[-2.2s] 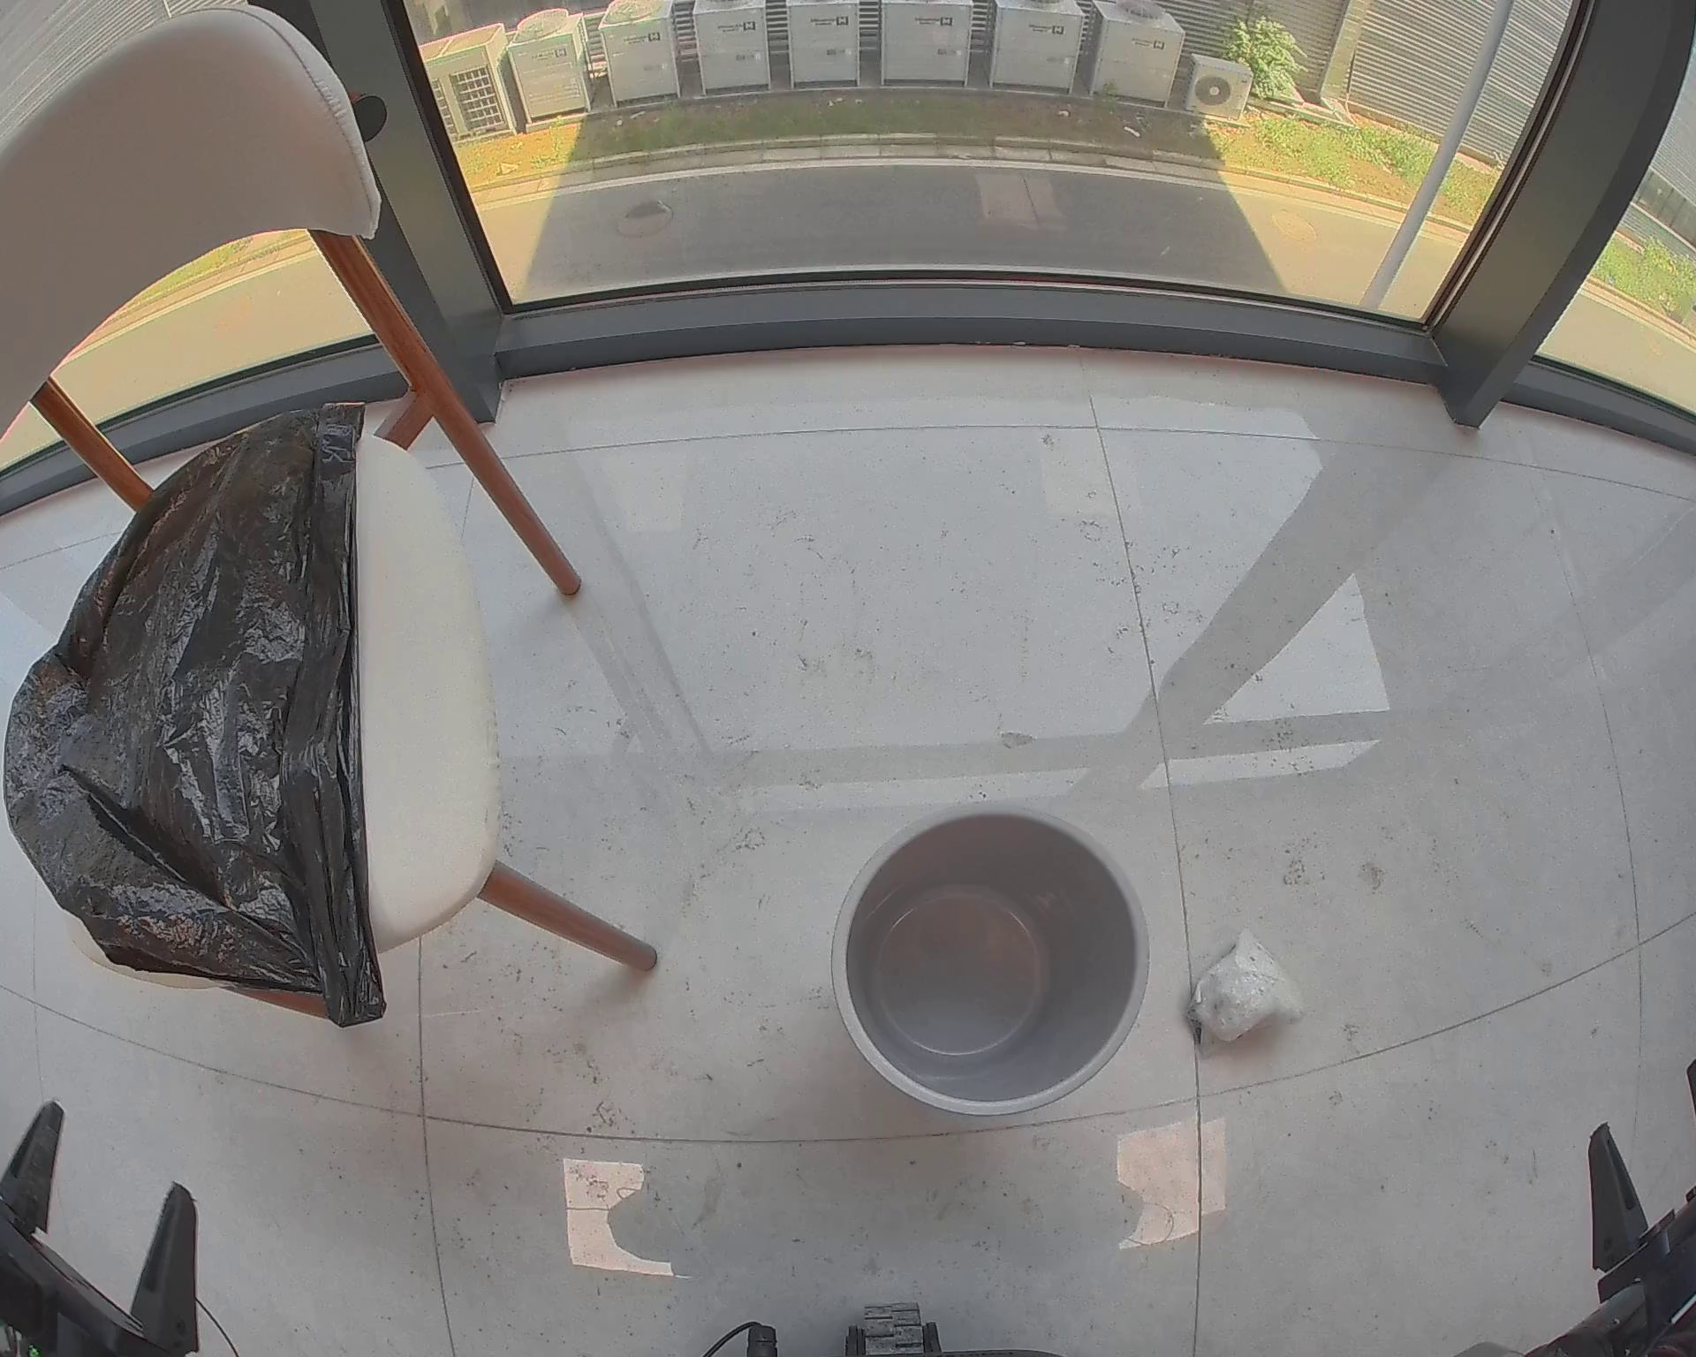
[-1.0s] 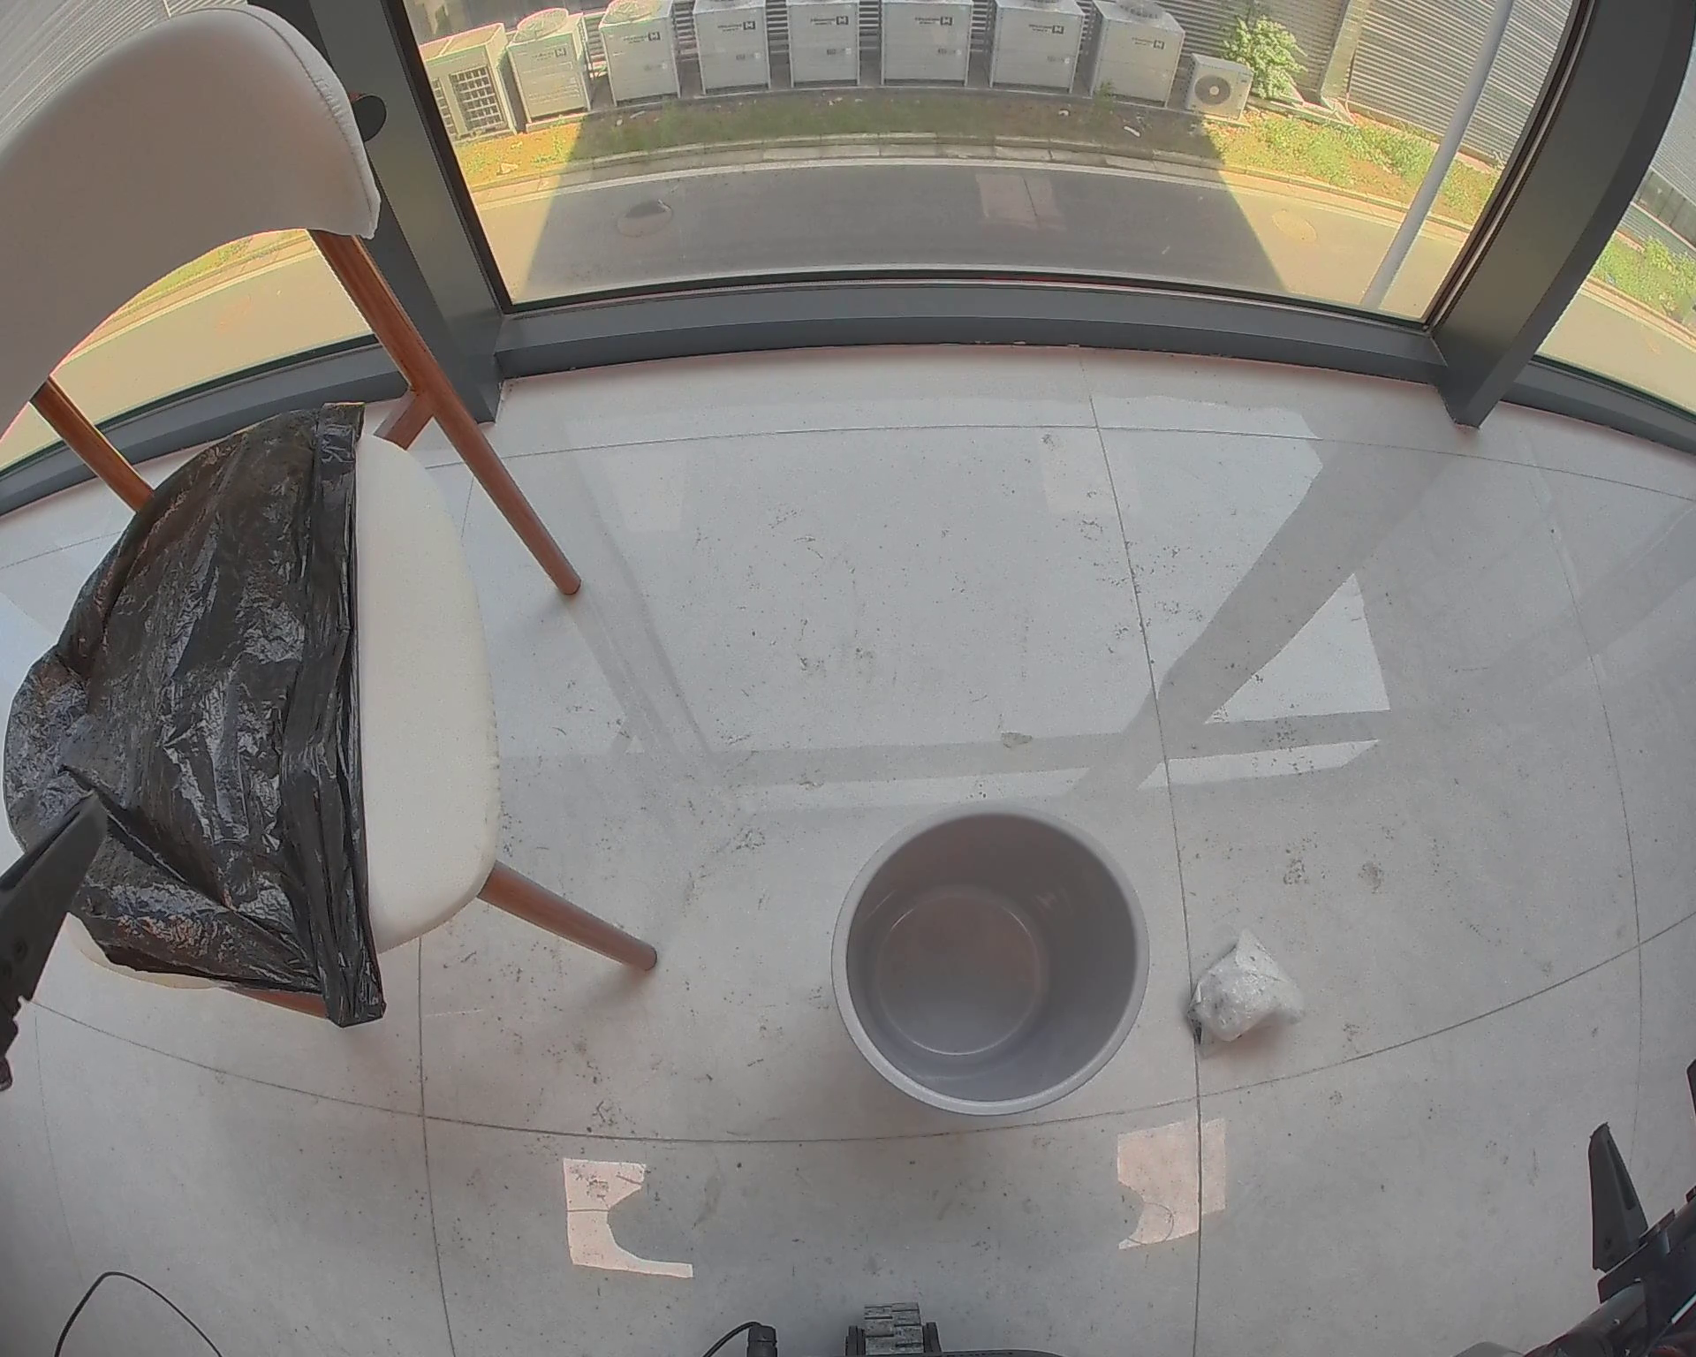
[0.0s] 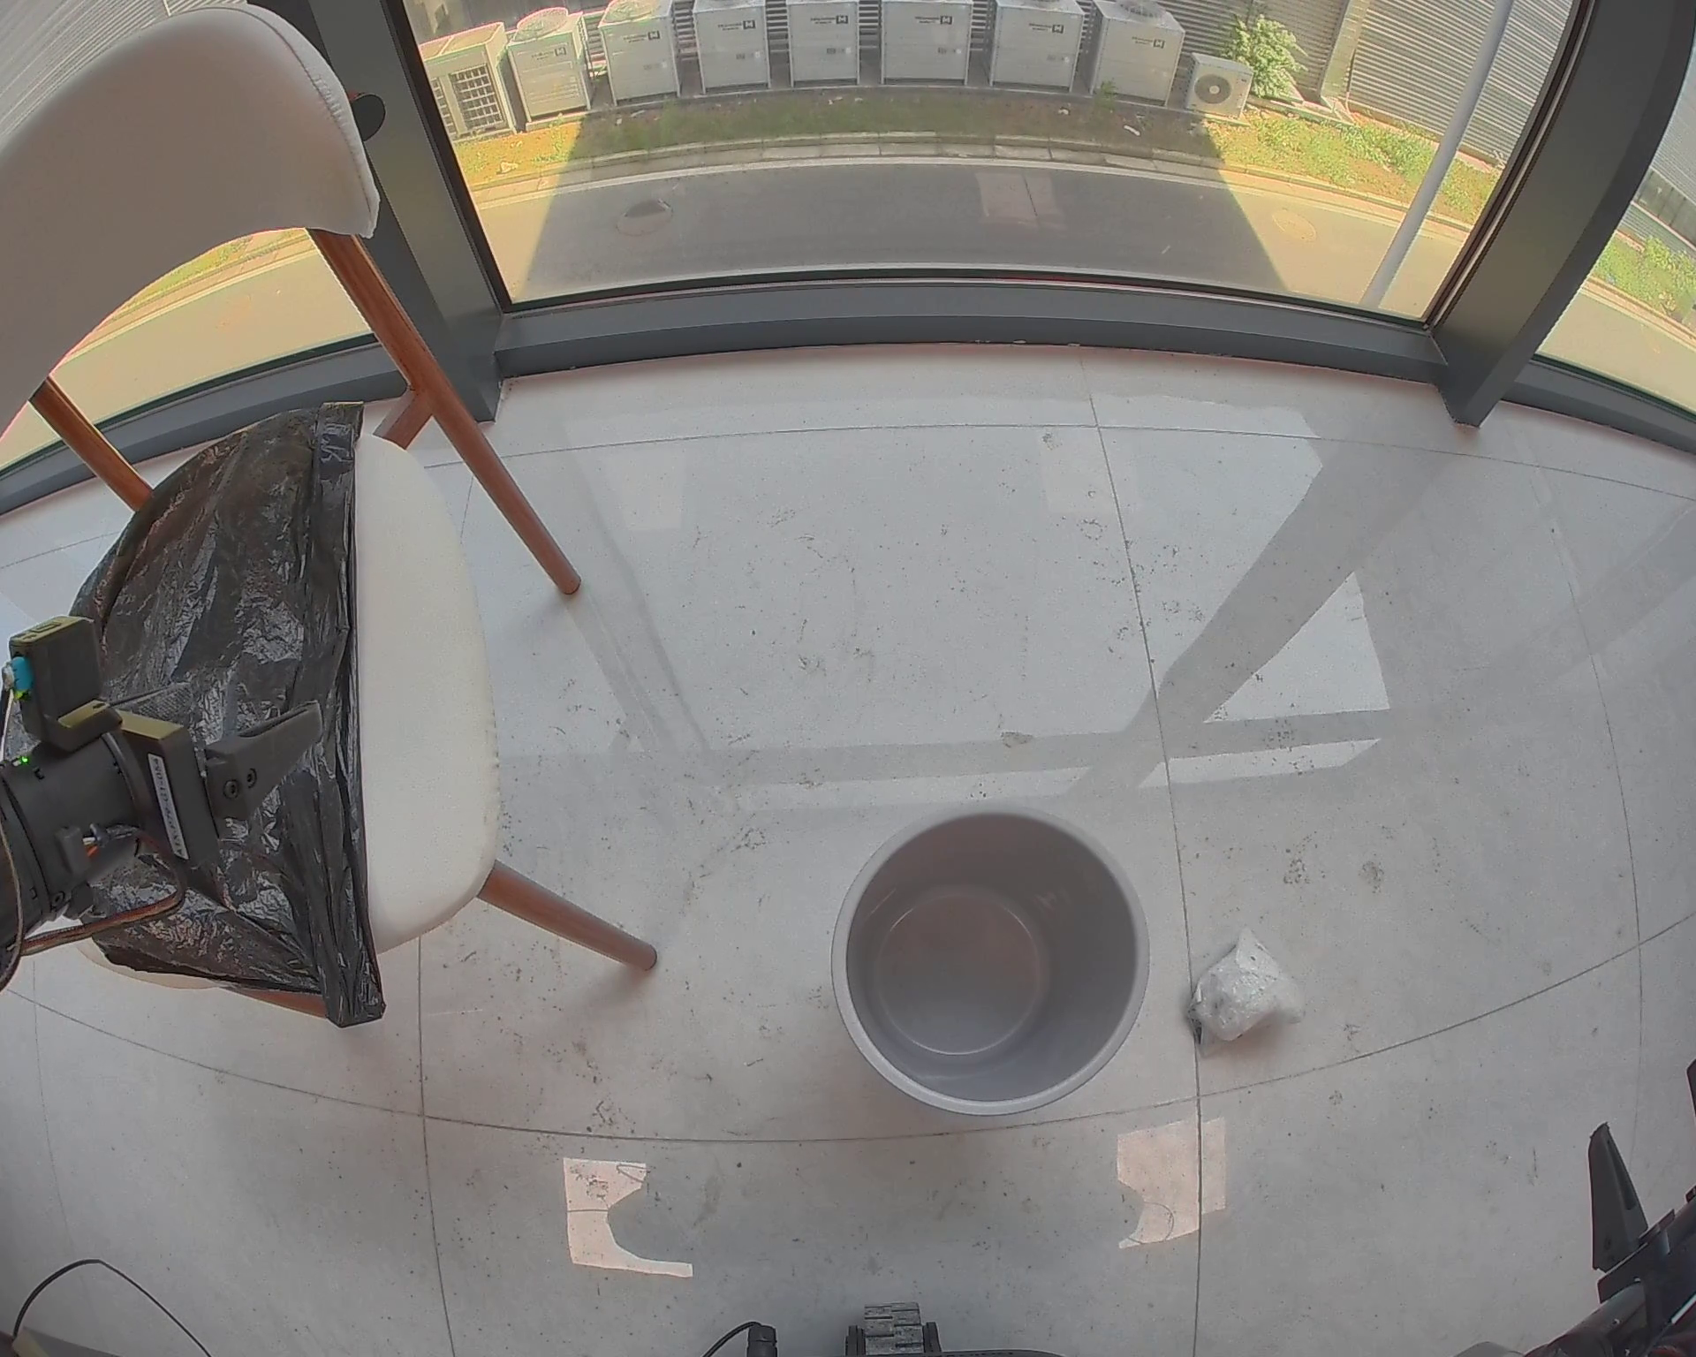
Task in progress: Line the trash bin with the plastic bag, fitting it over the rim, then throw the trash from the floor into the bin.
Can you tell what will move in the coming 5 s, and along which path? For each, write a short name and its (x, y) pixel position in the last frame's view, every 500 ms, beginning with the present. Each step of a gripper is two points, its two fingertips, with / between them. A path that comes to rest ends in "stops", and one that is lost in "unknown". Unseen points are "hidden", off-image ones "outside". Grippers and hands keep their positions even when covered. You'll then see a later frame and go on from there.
black plastic bag: (212, 721) (212, 721) (212, 721) (213, 720) (217, 719) (233, 724) (268, 729) (316, 731) (366, 722) (419, 684) (514, 700)
robot's left gripper: (183, 696)/(307, 714) (229, 655)/(354, 667) (251, 664)/(377, 674) (282, 651)/(405, 656) (300, 648)/(398, 650) (353, 663)/(362, 664) (367, 656)/(375, 656) (417, 673)/(425, 675) (454, 640)/(462, 642) (512, 617)/(520, 620) (628, 665)/(637, 669)

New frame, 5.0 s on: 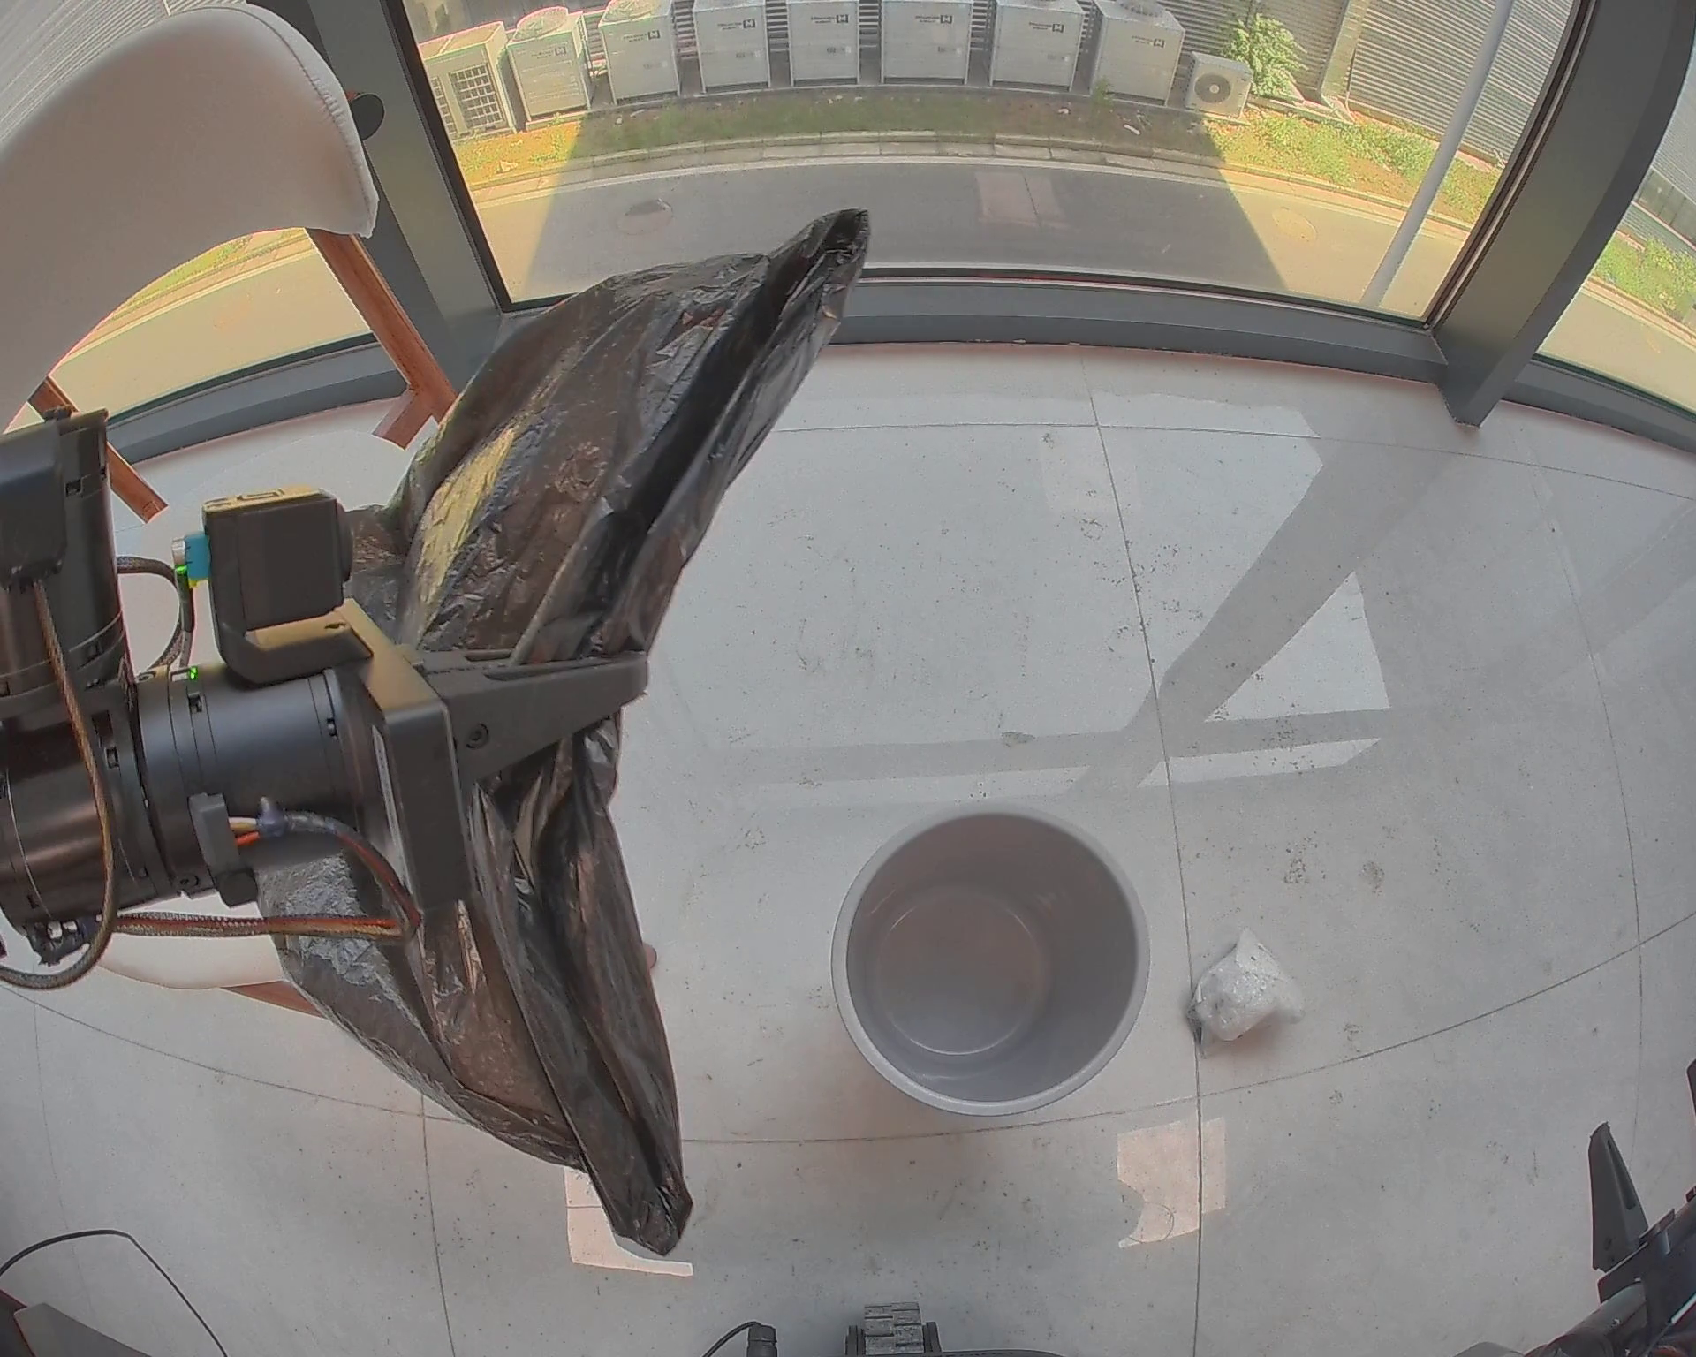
black plastic bag: (514, 700) (676, 786) (801, 868) (962, 969) (1124, 1071) (1054, 1051) (1008, 1034) (996, 1023) (1004, 975) (1034, 954) (969, 1006)
robot's left gripper: (628, 665)/(637, 669) (760, 813)/(770, 822) (893, 936)/(904, 947) (1095, 1040)/(1106, 1052) (1145, 1132)/(1154, 1143) (1144, 1085)/(1153, 1095) (1086, 1018)/(1095, 1026) (1073, 1020)/(1081, 1028) (1089, 957)/(1097, 963) (1128, 926)/(1136, 932) (1010, 990)/(1017, 995)
robot's right gripper: (1601, 1133)/(1690, 1073) (1600, 1133)/(1690, 1073) (1600, 1133)/(1690, 1073) (1601, 1133)/(1690, 1073) (1600, 1133)/(1690, 1073) (1600, 1133)/(1692, 1072) (1609, 1124)/outside outside (1496, 620)/(1528, 728) (1312, 677)/(1388, 776) (1262, 789)/(1351, 865)

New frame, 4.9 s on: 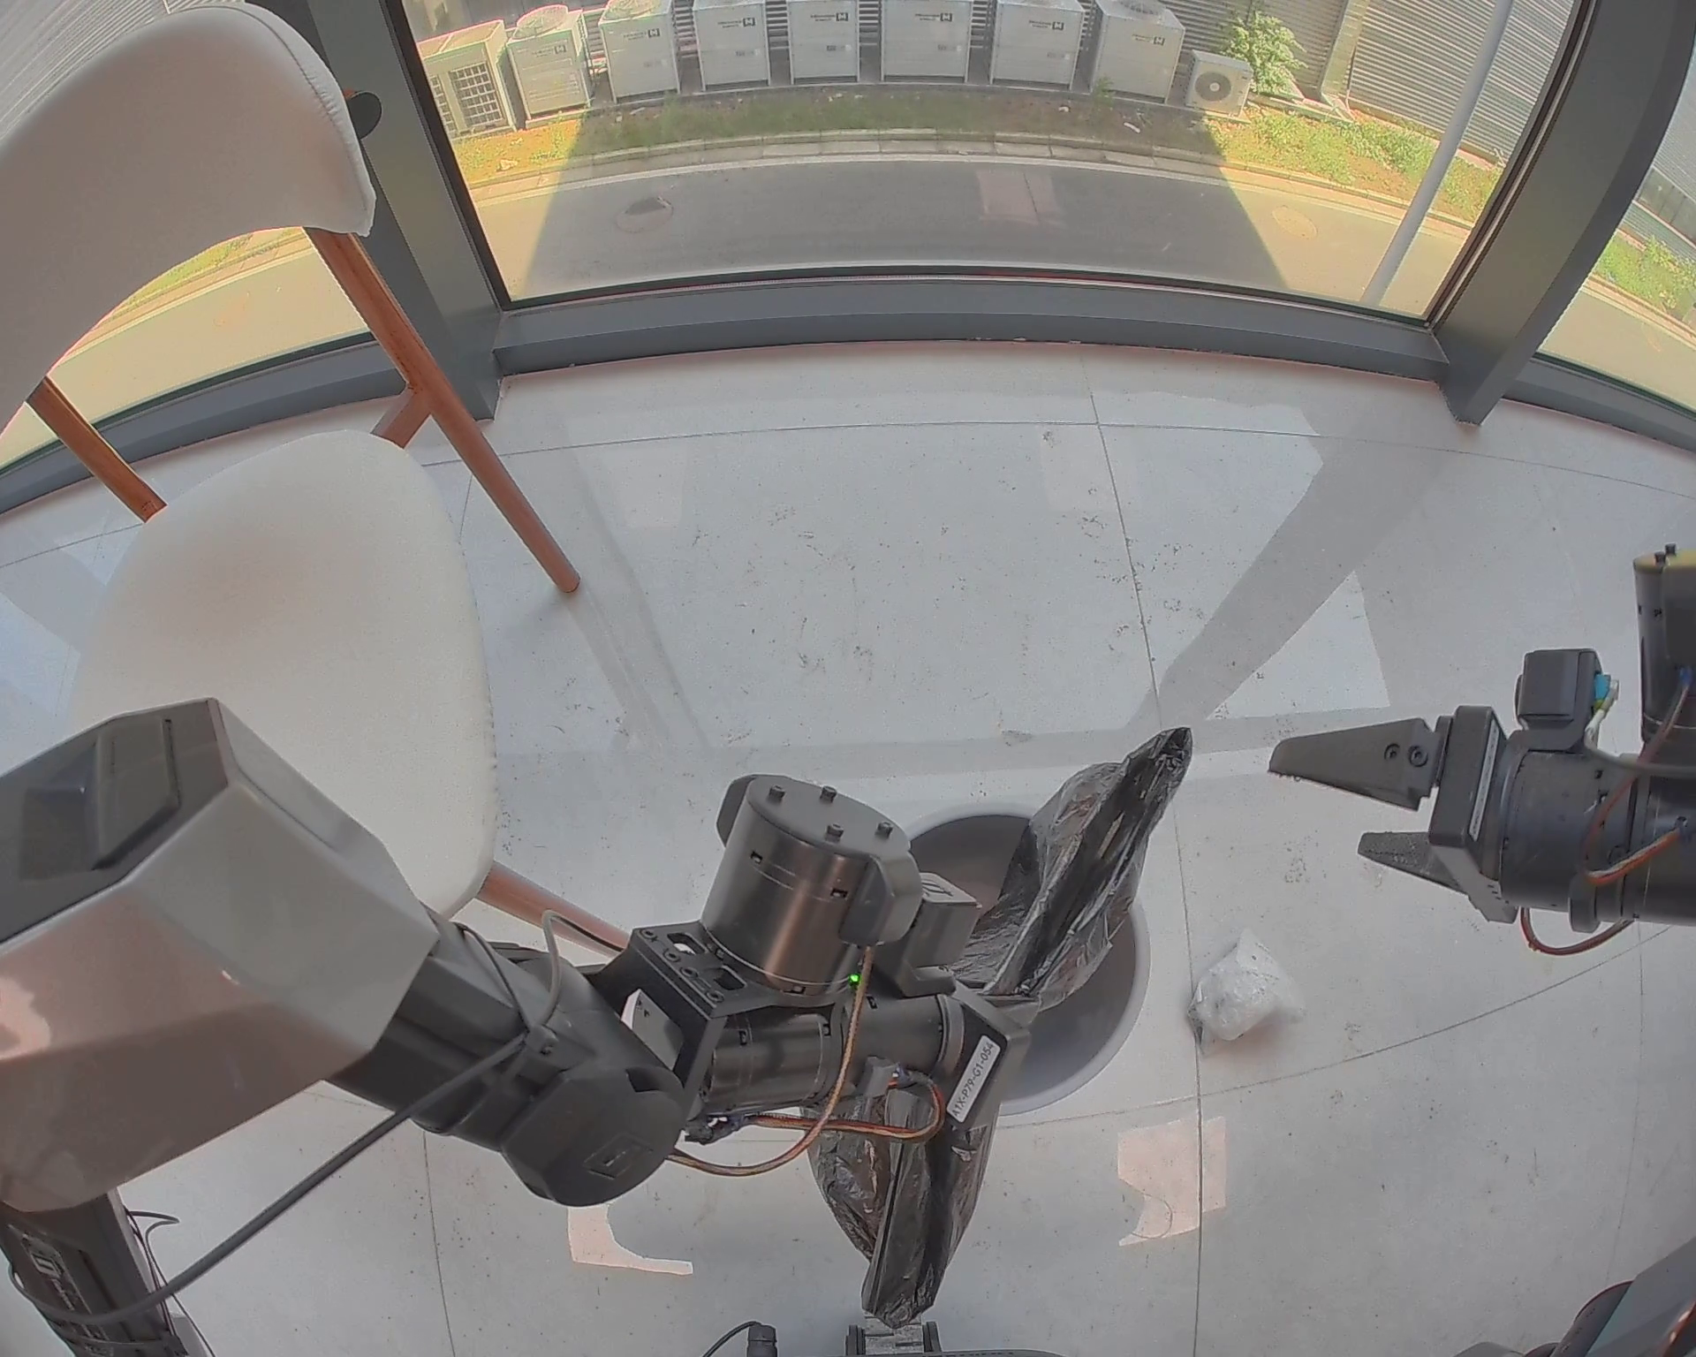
black plastic bag: (972, 1007) (957, 1002) (961, 1002) (962, 1002) (968, 1003) (968, 999) (954, 975) (935, 941) (922, 926) (909, 912) (906, 909)
robot's left gripper: (1018, 996)/(1026, 1001) (999, 991)/(1007, 996) (1002, 991)/(1010, 996) (1003, 990)/(1011, 995) (1005, 986)/(1013, 991) (1008, 987)/(1016, 992) (988, 947)/(996, 951) (938, 889)/(945, 893) (905, 843)/(913, 846) (851, 823)/(889, 837) (794, 784)/(918, 826)
robot's right gripper: (1281, 764)/(1366, 845) (1173, 810)/(1277, 878) (1111, 839)/(1225, 896) (1088, 832)/(1205, 886) (1091, 843)/(1191, 880) (1124, 849)/(1130, 851) (1084, 785)/(1089, 787) (1035, 748)/(1040, 750) (966, 742)/(971, 744) (946, 737)/(951, 739) (957, 746)/(962, 749)

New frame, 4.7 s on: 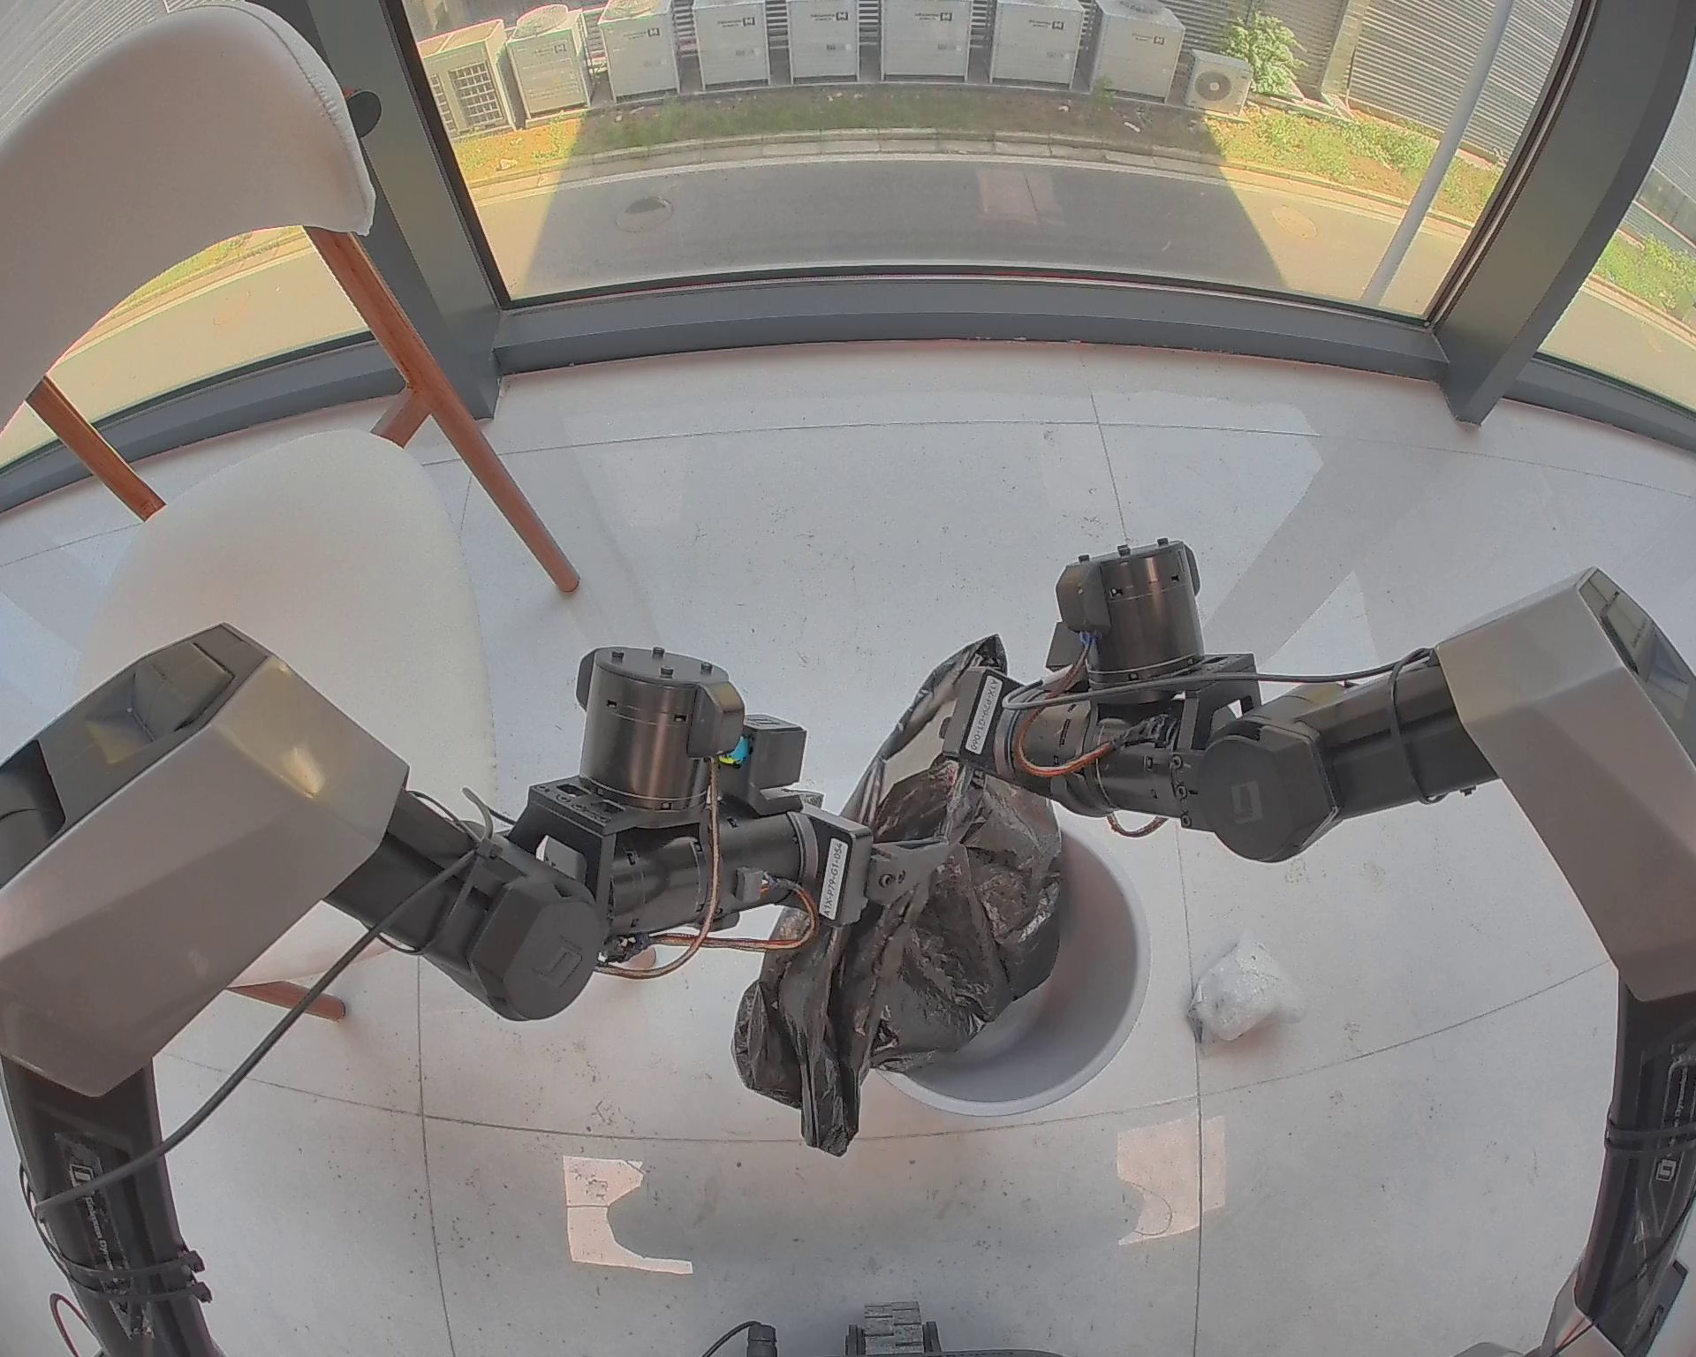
black plastic bag: (904, 906) (907, 911) (910, 912) (915, 902) (915, 898) (924, 875) (951, 851) (957, 847) (943, 850) (935, 850) (930, 848)
robot's left gripper: (815, 801)/(932, 843) (768, 776)/(891, 815) (765, 809)/(886, 848) (739, 858)/(860, 897) (796, 878)/(807, 882) (818, 776)/(823, 777) (893, 754)/(899, 755) (899, 752)/(905, 753) (886, 755)/(892, 756) (862, 744)/(867, 745) (863, 743)/(868, 744)
robot's right gripper: (947, 734)/(952, 736) (958, 750)/(963, 752) (961, 746)/(966, 748) (981, 724)/(986, 726) (981, 727)/(986, 729) (1039, 806)/(1044, 807) (1166, 820)/(1171, 820) (1081, 818)/(1184, 838) (993, 868)/(1108, 901) (934, 869)/(1042, 909) (963, 888)/(968, 889)

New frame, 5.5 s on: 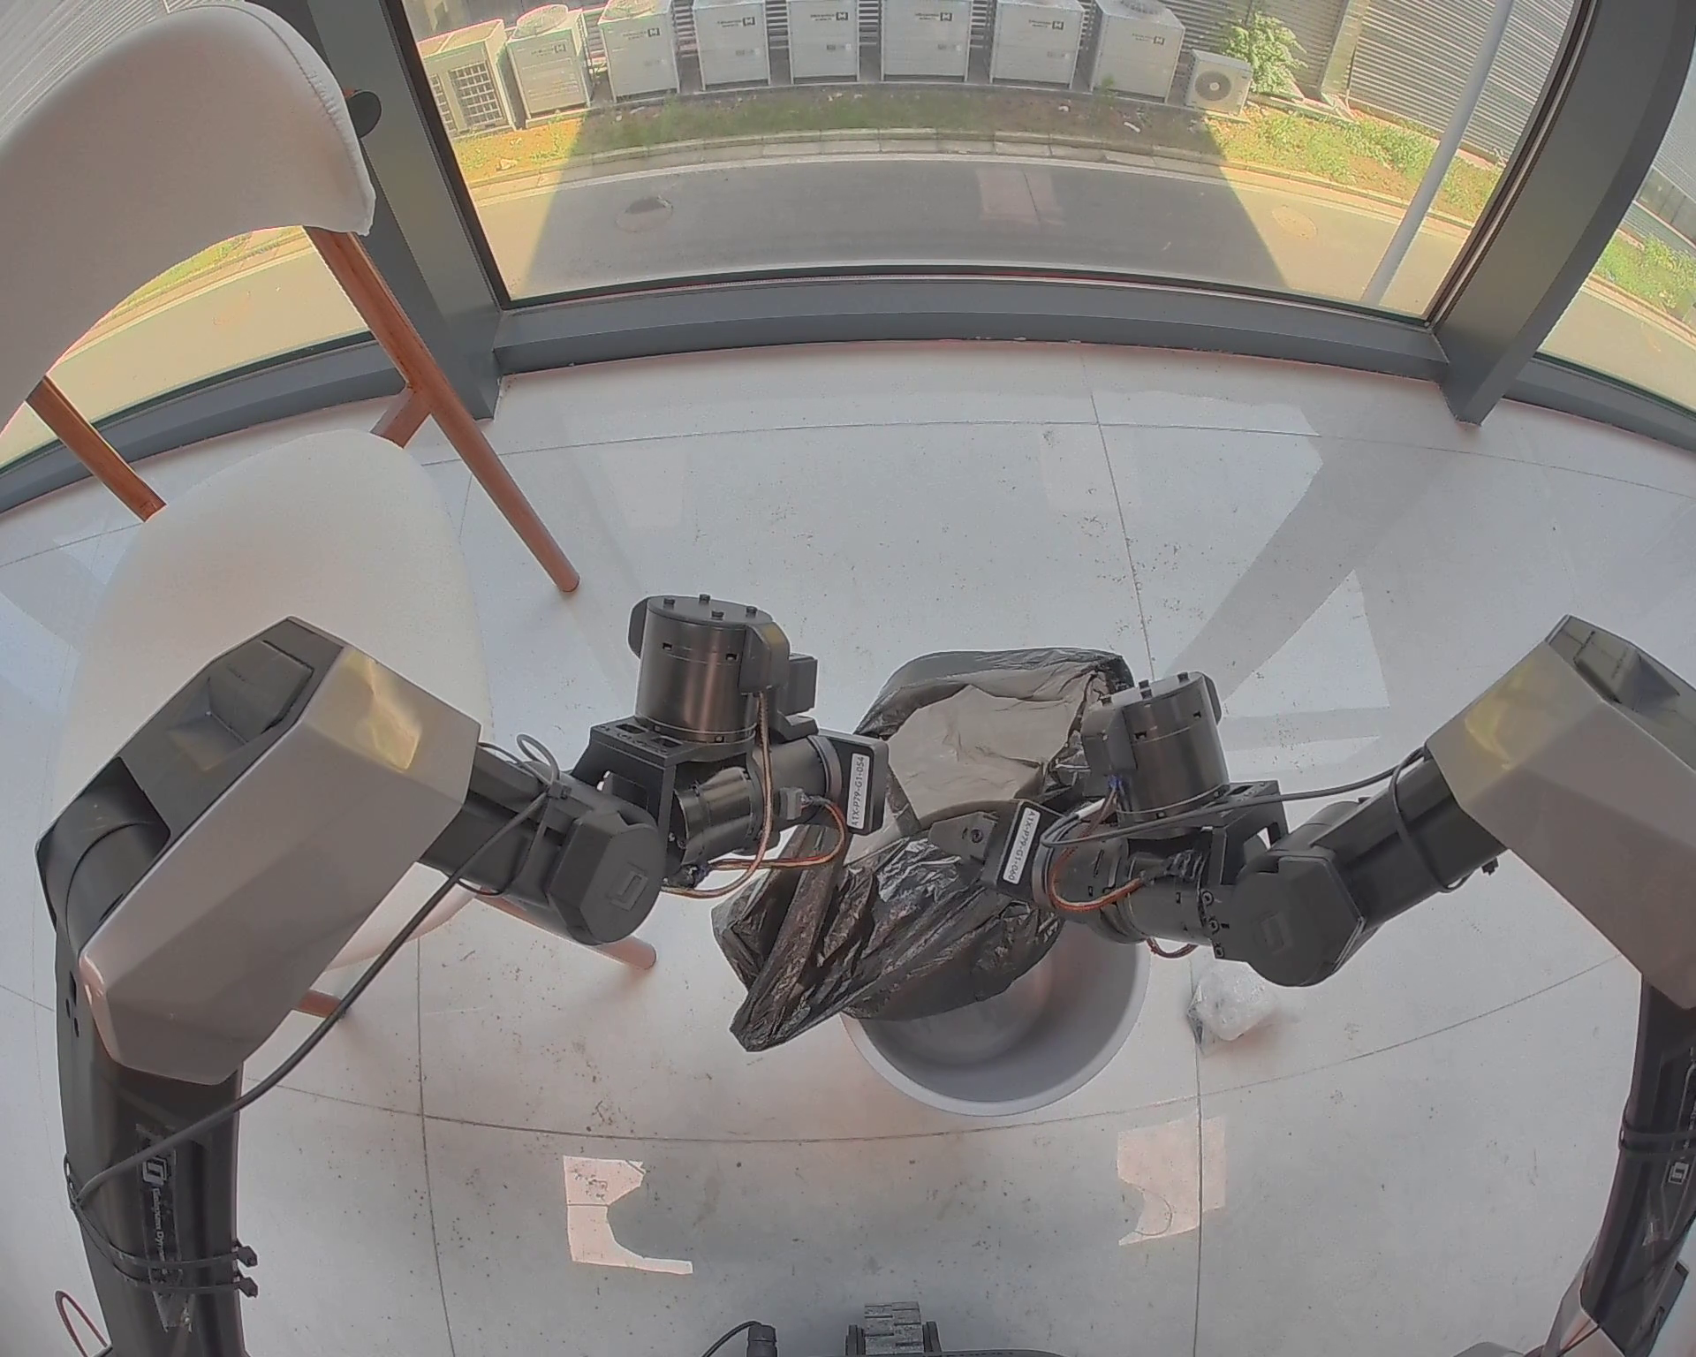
black plastic bag: (925, 845) (925, 845) (925, 845) (925, 845) (925, 845) (923, 843) (922, 841) (920, 838) (931, 838) (945, 838) (959, 838)
robot's left gripper: (860, 742)/(866, 744) (861, 741)/(866, 742) (854, 737)/(859, 739) (853, 737)/(858, 738) (852, 739)/(858, 740) (854, 738)/(860, 739) (850, 739)/(855, 740) (839, 729)/(845, 730) (837, 729)/(842, 729) (836, 728)/(841, 728) (812, 730)/(818, 731)
robot's right gripper: (937, 840)/(1041, 882) (908, 820)/(1019, 868) (916, 840)/(1027, 890) (904, 845)/(1016, 893) (898, 859)/(1010, 905) (888, 863)/(1001, 908) (888, 867)/(1001, 912) (886, 871)/(999, 915) (880, 846)/(990, 892) (928, 875)/(941, 880) (1000, 898)/(1005, 900)

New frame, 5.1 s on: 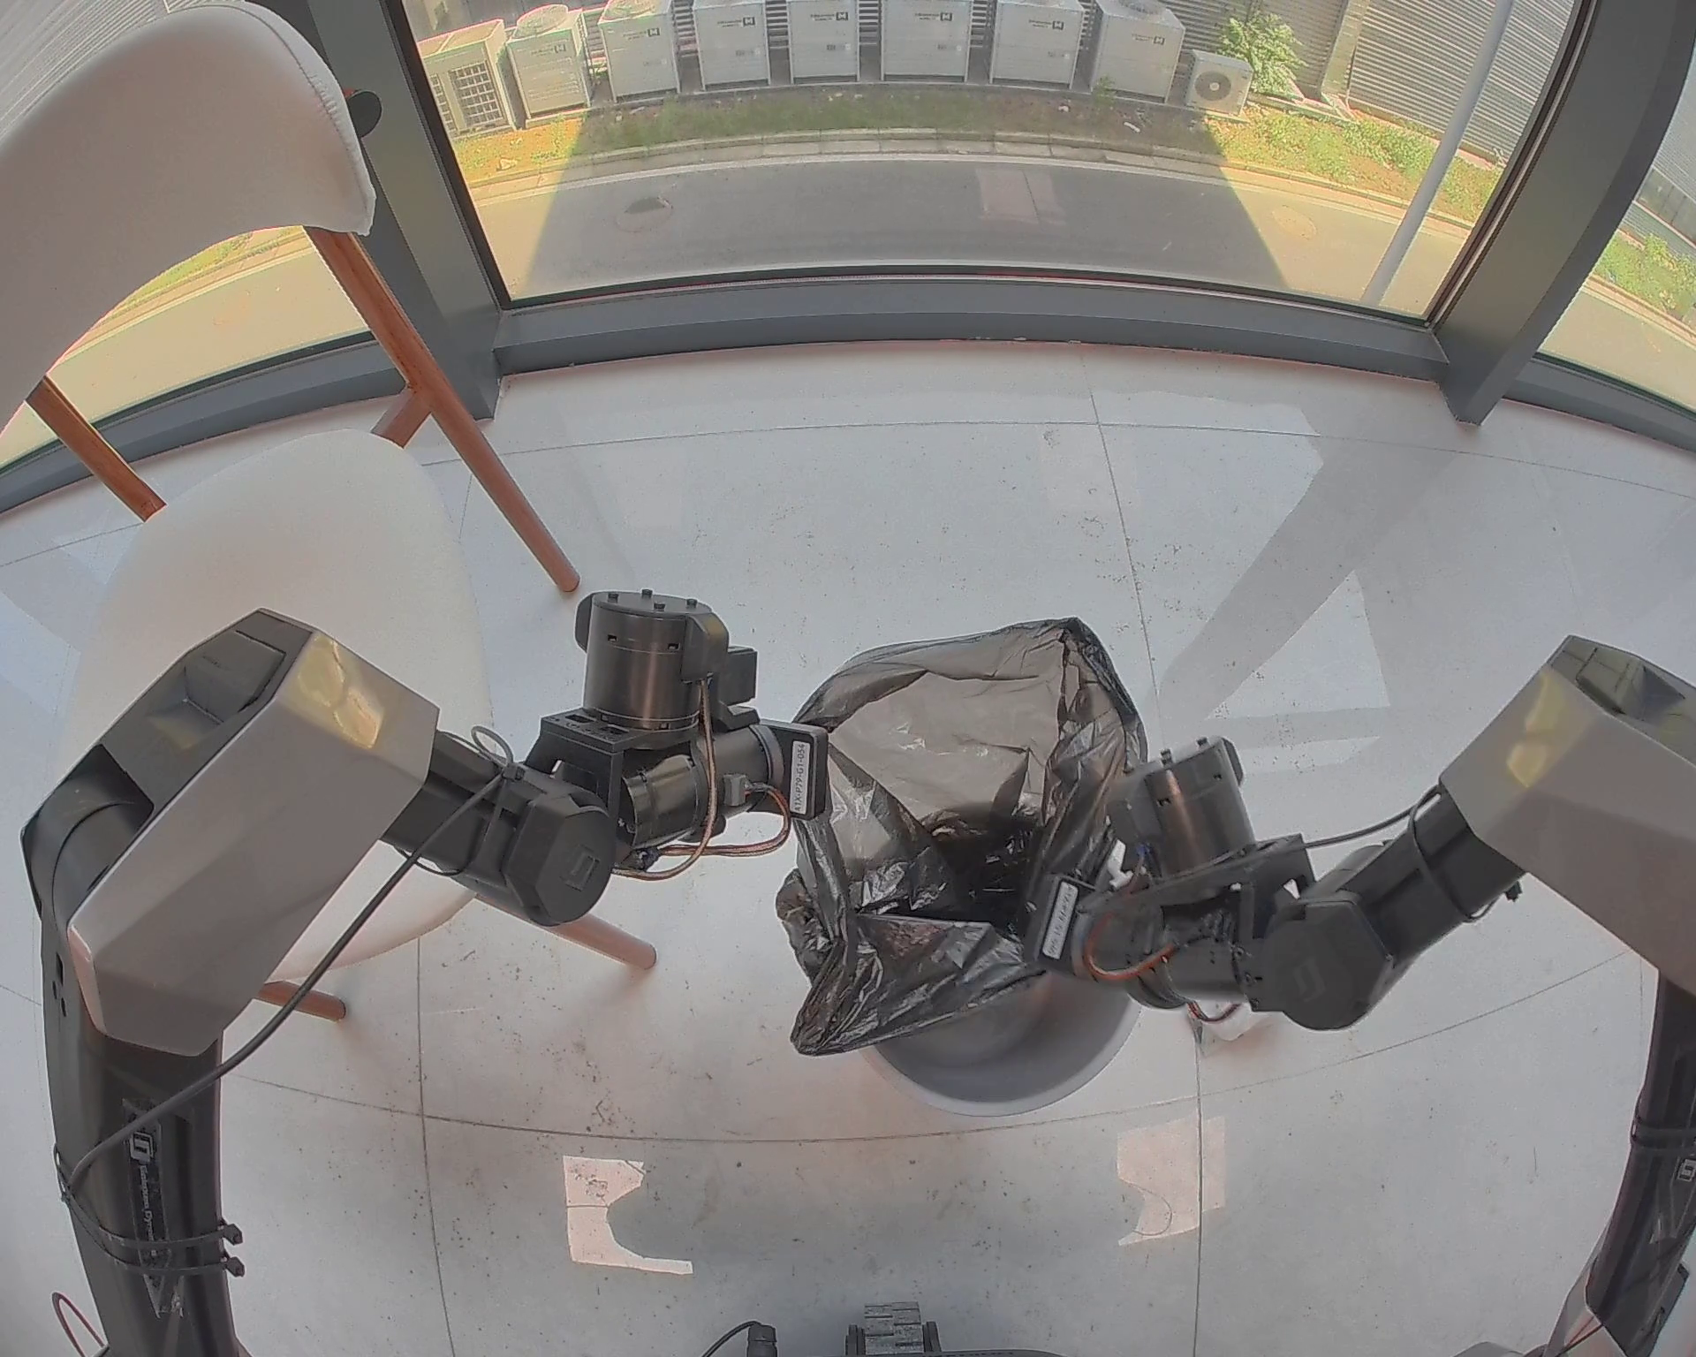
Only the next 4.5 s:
black plastic bag: (962, 838) (982, 893) (996, 916) stops
robot's left gripper: (802, 734)/(808, 735) (777, 794)/(782, 795) (786, 833)/(791, 835) (817, 841)/(823, 843) (837, 857)/(843, 859) (814, 858)/(819, 860) (803, 865)/(808, 867) (800, 866)/(806, 868) (709, 848)/(814, 889) (772, 888)/(899, 922)
robot's right gripper: (1030, 938)/(1036, 940) (1134, 1015)/(1139, 1017) (1155, 1041)/(1160, 1043) (1153, 1012)/(1256, 1035) (1162, 1013)/(1267, 1034) (1166, 1021)/(1269, 1036) (1205, 991)/(1300, 1003) (1226, 954)/(1320, 969) (1224, 902)/(1318, 920) (1190, 881)/(1286, 902)

